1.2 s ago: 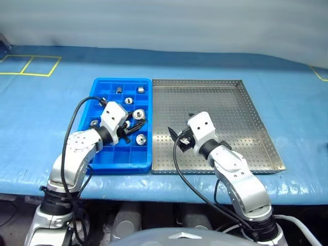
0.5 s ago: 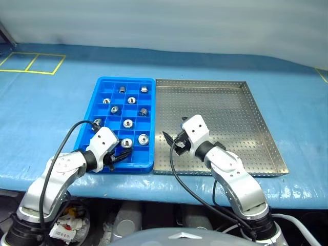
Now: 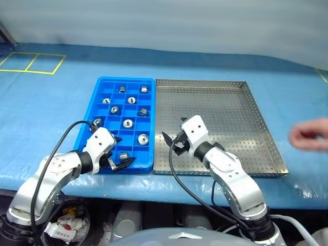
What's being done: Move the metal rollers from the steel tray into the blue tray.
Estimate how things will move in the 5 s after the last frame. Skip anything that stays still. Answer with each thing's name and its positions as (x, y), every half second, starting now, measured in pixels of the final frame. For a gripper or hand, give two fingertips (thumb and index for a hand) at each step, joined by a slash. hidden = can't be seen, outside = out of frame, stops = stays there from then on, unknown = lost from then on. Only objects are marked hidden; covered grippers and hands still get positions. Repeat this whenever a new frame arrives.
metal roller: (124, 156) (123, 153) (123, 153) (123, 153) (123, 153) hidden hidden (109, 160) hidden hidden (120, 155)
metal roller: (143, 139) (143, 139) (151, 127) (204, 124) hidden hidden hidden hidden hidden (173, 96) (134, 123)
left gripper: (122, 139)/(136, 158) (122, 137)/(136, 155) (123, 137)/(136, 155) (125, 133)/(138, 152) (136, 120)/(150, 139) (162, 112)/(176, 130) (189, 105)/(201, 122) (188, 110)/(198, 119) (187, 99)/(197, 107) (176, 91)/(186, 99) (137, 116)/(145, 127)
right gripper: (161, 131)/(181, 118) (162, 133)/(181, 119) (164, 133)/(183, 120) (165, 132)/(185, 118) (172, 130)/(193, 118) (188, 134)/(210, 127) (203, 139)/(228, 136) (206, 140)/(230, 137) (199, 135)/(223, 133) (188, 131)/(212, 127) (174, 132)/(196, 126)
human hand: (294, 145)/(290, 138) (146, 137)/(138, 133) (153, 130)/(150, 122) (210, 114)/(209, 106) outside outside outside outside outside outside outside

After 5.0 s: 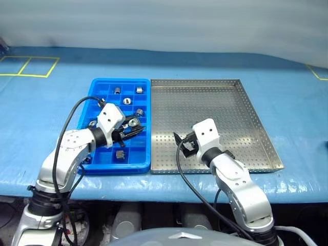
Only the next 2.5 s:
metal roller: (134, 123) (137, 132) (138, 133) (142, 137) stops
left gripper: (137, 116)/(145, 127) (139, 127)/(147, 138) (139, 126)/(146, 139) (141, 116)/(150, 136) (126, 96)/(145, 108) (129, 112)/(147, 124)
right gripper: (174, 132)/(196, 126) (174, 134)/(196, 128) (178, 134)/(200, 129) (179, 133)/(202, 128) (188, 130)/(211, 121) (178, 139)/(199, 128)

